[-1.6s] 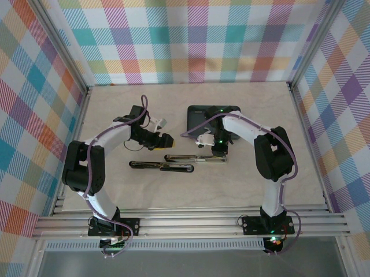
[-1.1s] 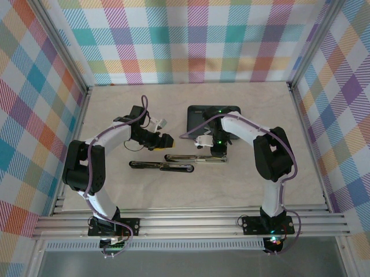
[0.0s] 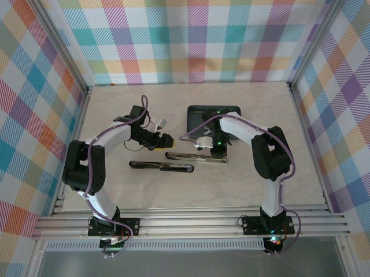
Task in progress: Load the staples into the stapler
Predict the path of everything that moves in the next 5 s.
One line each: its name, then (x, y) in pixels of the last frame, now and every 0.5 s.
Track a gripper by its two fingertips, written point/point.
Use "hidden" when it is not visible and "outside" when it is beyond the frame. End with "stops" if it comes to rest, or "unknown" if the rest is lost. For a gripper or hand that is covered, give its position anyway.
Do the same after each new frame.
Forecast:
robot's left gripper: (165, 148)/(174, 146) (165, 148)/(174, 146) (165, 148)/(174, 146) (165, 148)/(174, 146) (164, 147)/(173, 146) (165, 126)/(175, 124) (167, 118)/(177, 114) stops
robot's right gripper: (218, 158)/(218, 156) (218, 158)/(218, 155) (218, 159)/(219, 154) (214, 146)/(215, 141) (217, 129)/(220, 126) (214, 126)/(218, 122) (213, 127)/(218, 123) (226, 122)/(234, 120) (229, 126)/(236, 124) (229, 129)/(237, 128) (222, 128)/(229, 127)

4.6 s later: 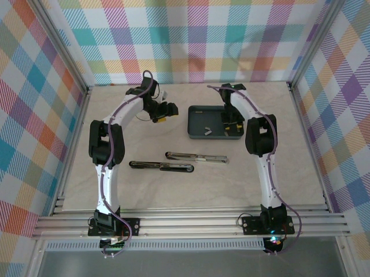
dark grey tray: (216, 122) (214, 122) (213, 122) (211, 122) (211, 122) (215, 120) (225, 116) (229, 115) (229, 116) (227, 117) (226, 118)
silver staple strip: (208, 133) (206, 133) (205, 132) (203, 132) (203, 132) (208, 130) (220, 126) (226, 124) hidden (223, 126) (223, 126)
robot's right gripper: (229, 129)/(237, 128) (221, 126)/(228, 125) (212, 124)/(219, 123) (199, 129)/(210, 126) (199, 132)/(210, 129) (203, 133)/(213, 129) (218, 126)/(228, 124) (223, 121)/(233, 119) (209, 124)/(218, 125) (196, 124)/(203, 127) (188, 116)/(195, 117)

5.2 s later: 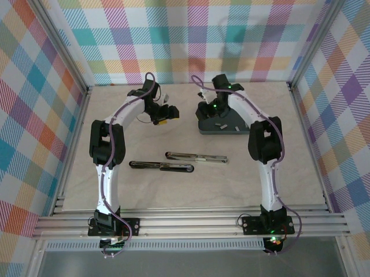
robot's left gripper: (167, 122)/(178, 119) (166, 122)/(177, 119) (165, 123)/(176, 120) (165, 125)/(176, 121) (165, 125)/(176, 121) (165, 125)/(176, 121) (165, 125)/(176, 121) (166, 125)/(176, 121) (165, 130)/(175, 126) (162, 129)/(173, 126) (154, 144)/(166, 141)
robot's right gripper: (199, 117)/(206, 115) (222, 121)/(224, 113) (226, 124)/(225, 117) (226, 126)/(223, 119) (223, 130)/(221, 123) (225, 130)/(223, 125) (225, 128)/(223, 125) (224, 127)/(224, 124) (224, 119)/(224, 116) (213, 143)/(213, 140) (210, 176)/(210, 173)

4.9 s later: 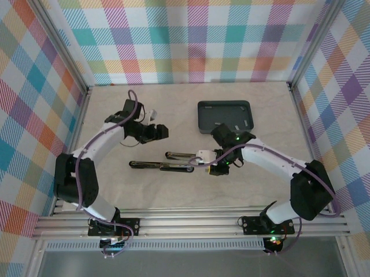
robot's left gripper: (156, 139)/(167, 136) (148, 154)/(160, 152) (145, 157)/(158, 155) (145, 156)/(158, 154) (145, 157)/(158, 154) (145, 157)/(158, 155) (145, 157)/(158, 155) (145, 157)/(158, 155) (148, 148)/(161, 146) (153, 146)/(165, 143) (162, 154)/(174, 153)
robot's right gripper: (210, 172)/(210, 169) (210, 183)/(210, 180) (211, 186)/(212, 181) (212, 187)/(213, 179) (208, 185)/(208, 177) (209, 188)/(209, 181) (209, 187)/(209, 181) (209, 185)/(209, 181) (205, 180)/(205, 177) (202, 172)/(203, 168) (206, 171)/(207, 167)

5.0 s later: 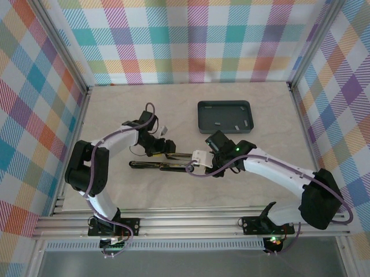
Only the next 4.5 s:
black stapler: (161, 167) (161, 167) (166, 173) stops
robot's left gripper: (162, 155)/(174, 153) (169, 162)/(181, 161) (180, 168)/(192, 169) (159, 148)/(170, 146) (152, 150)/(163, 146) stops
robot's right gripper: (206, 171)/(207, 167) (208, 172)/(209, 168) (209, 172)/(209, 168) (199, 171)/(200, 168) (186, 175)/(187, 172) stops

